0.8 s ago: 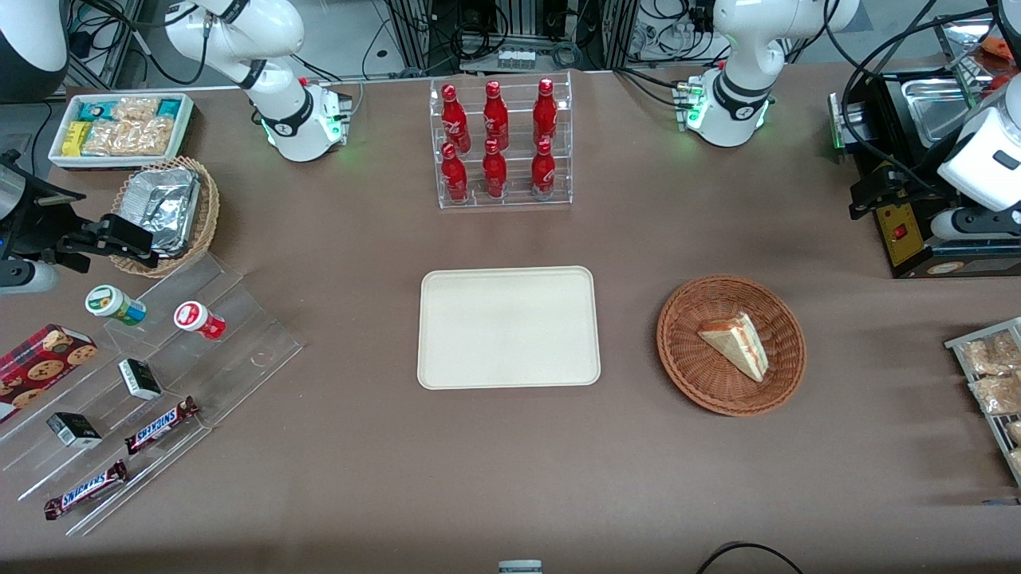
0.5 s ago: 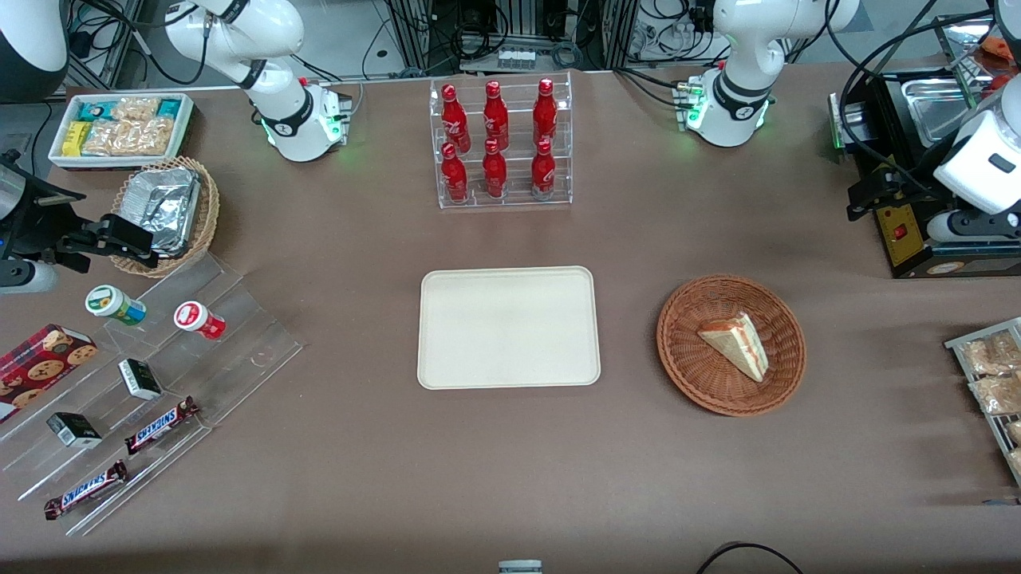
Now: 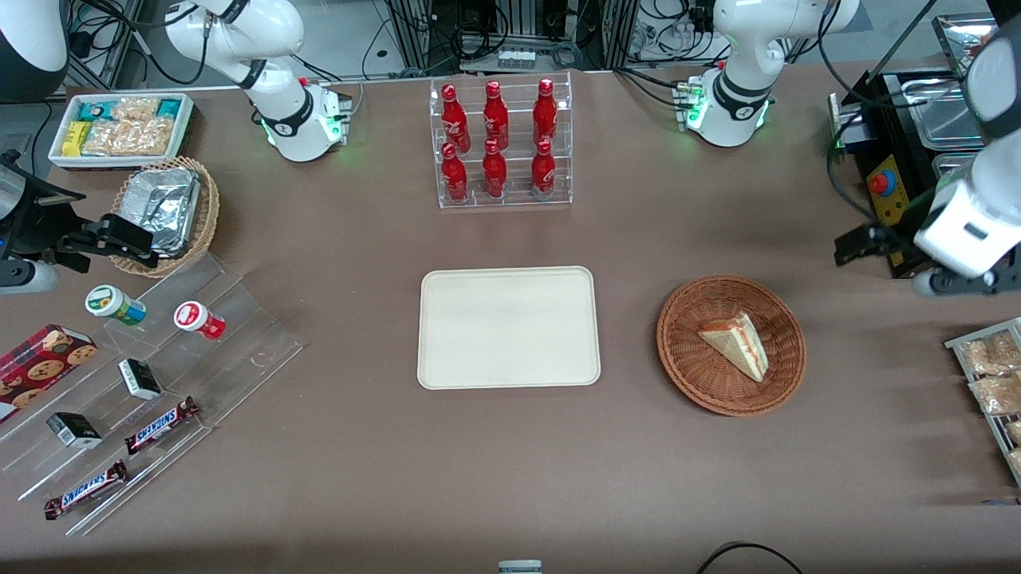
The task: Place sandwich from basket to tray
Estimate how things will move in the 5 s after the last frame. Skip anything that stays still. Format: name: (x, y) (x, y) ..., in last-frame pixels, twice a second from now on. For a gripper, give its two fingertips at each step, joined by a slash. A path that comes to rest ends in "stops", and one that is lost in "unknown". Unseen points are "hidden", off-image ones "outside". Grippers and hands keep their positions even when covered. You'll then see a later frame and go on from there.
triangular sandwich: (737, 344) (737, 344) (737, 344) (737, 344) (737, 344) (737, 344) (737, 344) (736, 347) (743, 340) (696, 330) (625, 328)
gripper: (839, 262)/(900, 257) (825, 306)/(877, 292) (811, 336)/(851, 307) (769, 358)/(800, 324) (752, 354)/(781, 322) (739, 352)/(768, 322) (726, 355)/(754, 325) (730, 348)/(744, 333) (739, 338)/(746, 331) (722, 323)/(729, 319) (625, 313)/(632, 311)

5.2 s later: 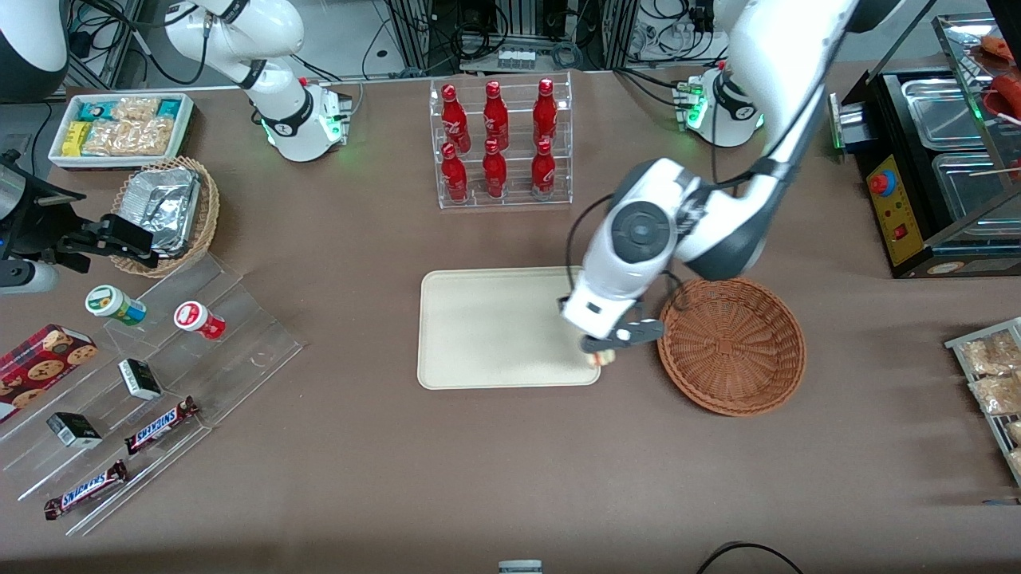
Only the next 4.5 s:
triangular sandwich: (589, 333) (548, 336) (537, 332) stops
gripper: (589, 314)/(596, 312) (543, 318)/(549, 318) (532, 317)/(538, 317) (518, 320)/(548, 320) (549, 325)/(598, 317) (667, 297)/(721, 274) (770, 270)/(830, 249) (833, 251)/(897, 238) (889, 224)/(958, 219) (898, 217)/(967, 215)

